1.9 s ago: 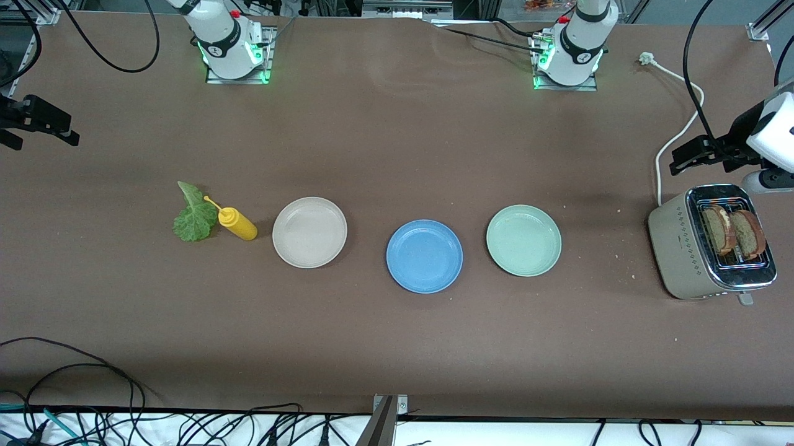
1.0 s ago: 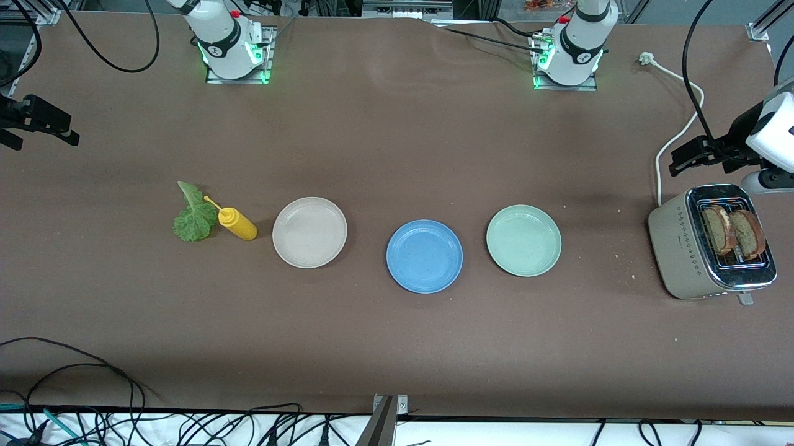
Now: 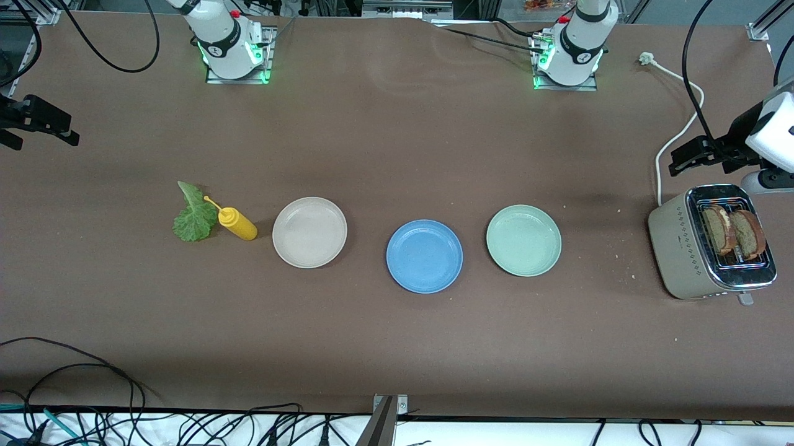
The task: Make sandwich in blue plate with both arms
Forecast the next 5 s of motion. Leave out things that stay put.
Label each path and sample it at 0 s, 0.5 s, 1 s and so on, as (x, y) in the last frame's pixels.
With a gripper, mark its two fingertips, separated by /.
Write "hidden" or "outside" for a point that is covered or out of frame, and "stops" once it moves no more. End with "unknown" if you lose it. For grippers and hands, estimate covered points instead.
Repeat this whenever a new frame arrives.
slice of bread: (713, 230) (713, 230) (713, 230) (713, 230) (713, 230) (713, 230) (714, 230) (723, 221) (748, 192) (746, 176) (696, 196)
robot's left gripper: (673, 170)/(722, 167) (677, 176)/(726, 171) (693, 195)/(739, 187) (723, 223)/(768, 212) (712, 238)/(755, 227) (707, 239)/(746, 228) (709, 235)/(731, 229) (723, 224)/(729, 222) (768, 179)/(773, 178) (766, 161)/(771, 160) (693, 195)/(697, 194)

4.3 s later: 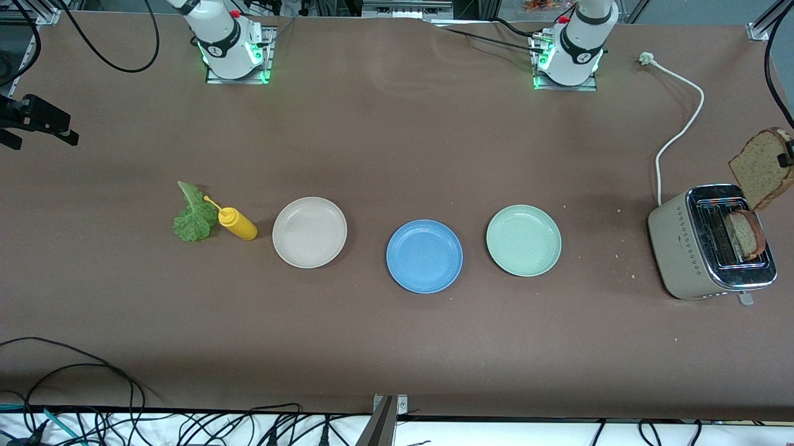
slice of bread: (764, 168) (715, 189) (665, 209) (615, 229) (552, 230) (491, 238) (450, 247) (418, 253) (413, 256) (416, 256) (426, 258)
robot's left gripper: (782, 158)/(788, 157) (718, 178)/(722, 178) (660, 209)/(663, 209) (630, 226)/(633, 226) (568, 231)/(571, 230) (510, 242)/(513, 241) (457, 247)/(460, 247) (423, 255)/(426, 254) (421, 256)/(424, 256) (424, 258)/(426, 257) (434, 268)/(449, 266)

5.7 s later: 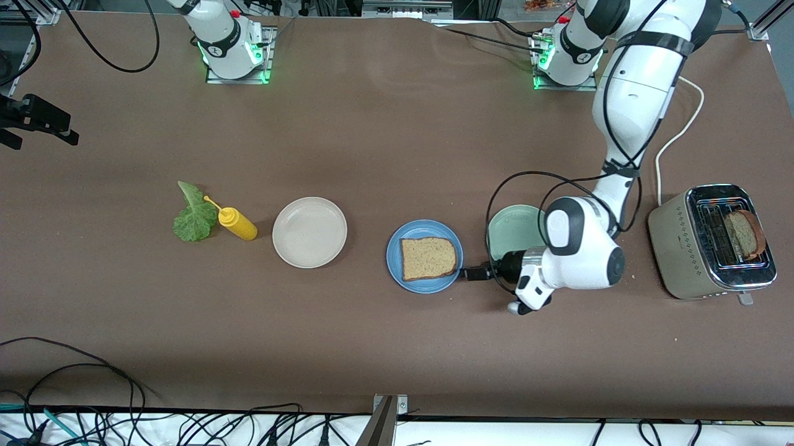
green lettuce leaf: (195, 216) (195, 216) (195, 216) (195, 216) (195, 216) (195, 216) (195, 216) (195, 216) (195, 219) (196, 222) (173, 231)
robot's left gripper: (460, 273)/(483, 266) (517, 263)/(545, 260) (595, 255)/(635, 255) (653, 206)/(703, 209) (667, 161)/(719, 163) (671, 159)/(723, 160) (689, 157)/(742, 156) (698, 153)/(754, 152) stops
robot's right gripper: (21, 144)/(74, 140) (21, 144)/(74, 140) (21, 144)/(74, 140) (21, 144)/(74, 140) (22, 144)/(74, 140) (36, 148)/(88, 143) (100, 186)/(142, 179) (156, 206)/(190, 201) (169, 191)/(199, 186) (182, 195)/(191, 193) (168, 199)/(169, 199)

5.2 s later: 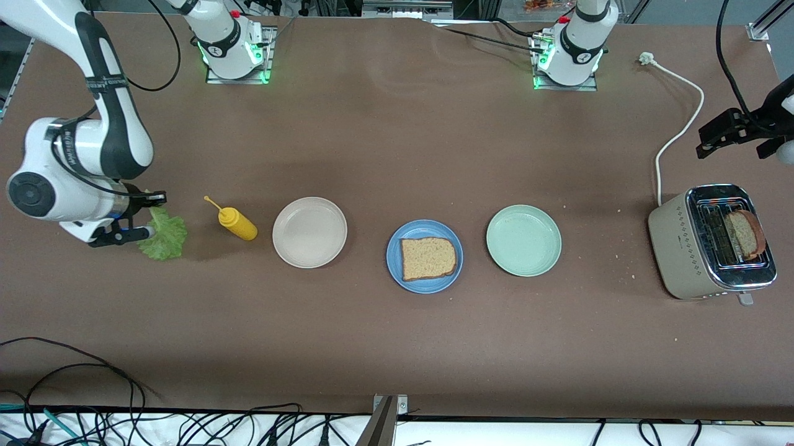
green lettuce leaf: (163, 234) (161, 250) (247, 240) (337, 238) (377, 244) (400, 253) (421, 261) stops
robot's right gripper: (155, 202)/(156, 202) (155, 214)/(156, 213) (247, 200)/(249, 200) (343, 203)/(344, 203) (421, 216)/(422, 216) (423, 236)/(432, 234) (406, 241)/(437, 234) (365, 228)/(399, 219) (281, 225)/(319, 210) (175, 216)/(214, 196) (143, 213)/(169, 186)

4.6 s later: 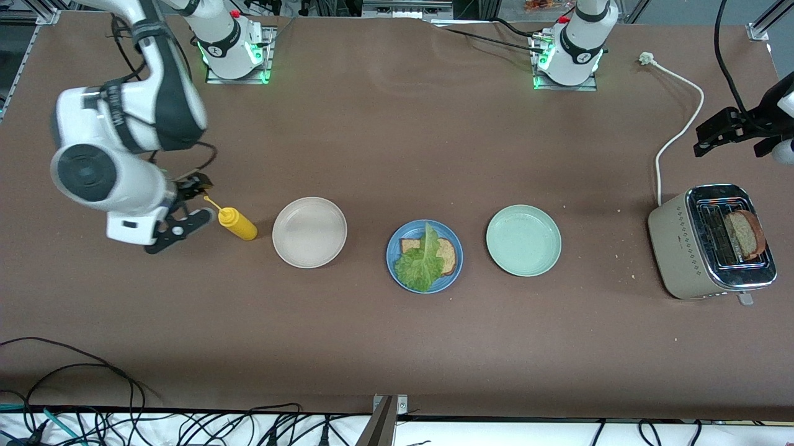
robot's right gripper: (161, 214)/(198, 192) (145, 211)/(168, 183) (160, 214)/(171, 184) (203, 226)/(207, 195) (222, 230)/(223, 198) (233, 233)/(232, 199) (234, 238)/(234, 204) (236, 240)/(235, 206) (230, 241)/(230, 208) (216, 246)/(217, 212) (219, 247)/(222, 214)

